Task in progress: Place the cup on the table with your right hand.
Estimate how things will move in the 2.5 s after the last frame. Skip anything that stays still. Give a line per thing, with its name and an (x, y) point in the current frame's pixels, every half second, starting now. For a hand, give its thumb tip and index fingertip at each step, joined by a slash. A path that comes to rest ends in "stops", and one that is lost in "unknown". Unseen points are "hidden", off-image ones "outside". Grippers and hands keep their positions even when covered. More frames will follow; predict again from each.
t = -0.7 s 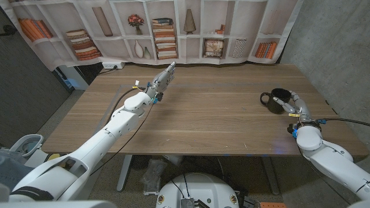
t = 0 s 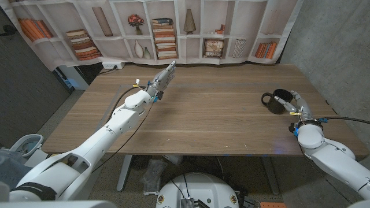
right robot hand: (275, 97)/(291, 91) (275, 95)/(292, 89) (275, 93)/(292, 87) (276, 90)/(293, 84) (277, 88)/(293, 81) (277, 86)/(293, 79)

